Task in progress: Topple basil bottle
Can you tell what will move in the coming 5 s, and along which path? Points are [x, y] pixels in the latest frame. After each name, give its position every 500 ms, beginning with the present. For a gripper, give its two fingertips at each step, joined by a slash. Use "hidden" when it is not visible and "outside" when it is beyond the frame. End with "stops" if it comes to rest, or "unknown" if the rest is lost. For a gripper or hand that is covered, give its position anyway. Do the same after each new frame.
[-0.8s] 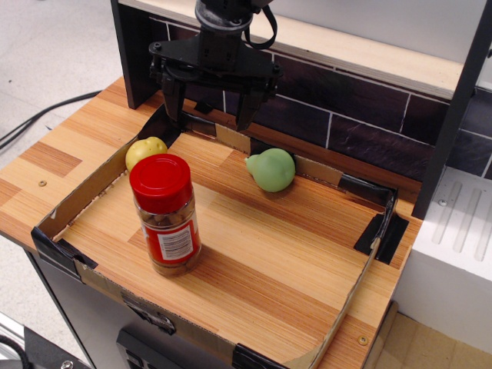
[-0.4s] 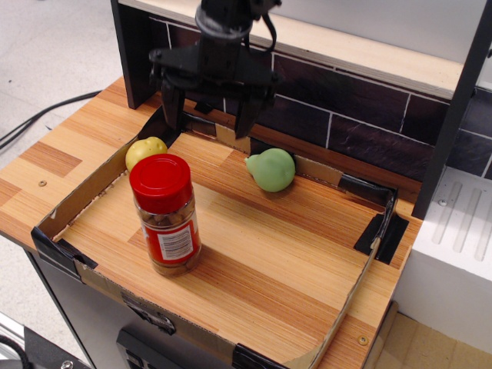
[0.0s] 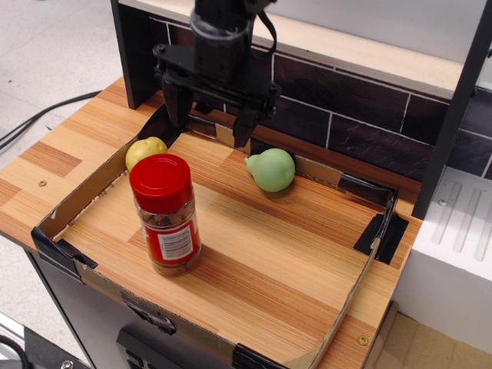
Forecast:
clear bottle with red cap and label: [167, 215] [167, 215] [167, 215] [167, 215] [160, 215] [151, 214] [135, 206] [154, 197] [177, 219] [196, 239] [220, 248]
black robot gripper: [178, 127]/[241, 146] [167, 126]/[224, 148] [159, 143]/[212, 175] [152, 160]/[201, 200] [143, 163]/[184, 206] [131, 163]/[166, 208] [116, 160]/[150, 208] [141, 153]/[176, 208] [184, 175]/[215, 231] [219, 198]/[246, 251] [241, 207]/[274, 255]

